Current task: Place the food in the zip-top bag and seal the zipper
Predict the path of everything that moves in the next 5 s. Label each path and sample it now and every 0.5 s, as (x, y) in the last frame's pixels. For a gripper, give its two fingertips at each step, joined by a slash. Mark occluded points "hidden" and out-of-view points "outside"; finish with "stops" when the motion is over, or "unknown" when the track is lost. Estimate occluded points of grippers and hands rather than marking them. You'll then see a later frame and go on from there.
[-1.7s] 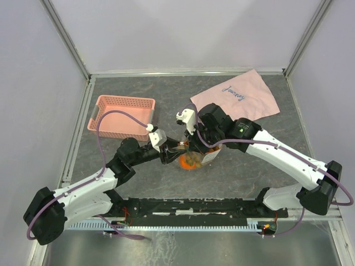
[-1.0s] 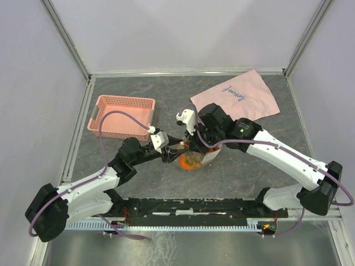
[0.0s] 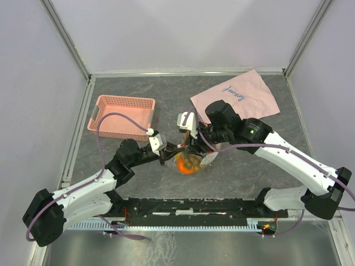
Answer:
clear zip-top bag of fruit: (196, 157) (196, 156) (196, 156) (197, 155) (198, 154) (199, 153) (196, 155) (197, 154) (208, 150) (209, 151) (206, 152)
robot's left gripper: (184, 148)/(184, 148) (183, 149)/(183, 149) (183, 149)/(183, 149) (181, 147)/(181, 147) (180, 143)/(180, 143) (180, 139)/(184, 149) (189, 142)/(189, 142) (185, 138)/(185, 138) (179, 134)/(181, 137) (192, 128)/(195, 139) (199, 139)/(199, 140)
robot's right gripper: (186, 152)/(187, 140) (179, 151)/(177, 142) (177, 149)/(176, 146) (184, 143)/(184, 143) (192, 140)/(192, 140) (191, 139)/(191, 139) (189, 140)/(189, 140) (194, 135)/(194, 135) (206, 132)/(206, 132) (200, 135)/(200, 135) (198, 137)/(198, 137)

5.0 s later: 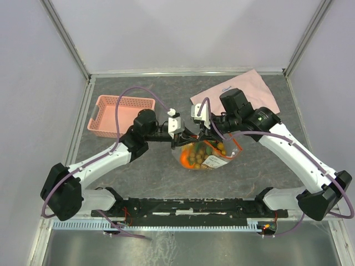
clear zip-top bag of fruit: (206, 152) (204, 152) (203, 151) (206, 150) (203, 152) (202, 152) (203, 150) (202, 146) (193, 140) (182, 135) (171, 142)
robot's left gripper: (199, 139)/(199, 140) (194, 138)/(194, 138) (186, 133)/(186, 133) (187, 128)/(190, 136) (197, 132)/(198, 138) (197, 134)/(197, 134) (189, 132)/(189, 132) (181, 126)/(181, 126) (171, 120)/(171, 120) (159, 115)/(159, 115) (148, 125)/(149, 125)
robot's right gripper: (198, 137)/(198, 137) (201, 135)/(201, 135) (208, 133)/(208, 133) (206, 134)/(206, 134) (203, 135)/(203, 135) (203, 134)/(203, 134) (206, 135)/(206, 135) (215, 135)/(215, 135) (226, 137)/(226, 137) (211, 129)/(211, 129) (200, 141)/(200, 141)

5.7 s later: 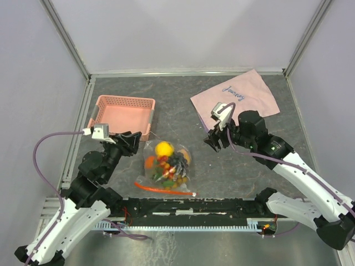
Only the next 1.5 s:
robot's left gripper: (131, 131)/(140, 131) (103, 132)/(121, 131) (96, 133)/(114, 131) (95, 133)/(115, 131)
robot's right gripper: (204, 139)/(213, 127) (249, 127)/(272, 124) (276, 135)/(301, 138) (272, 134)/(296, 136)

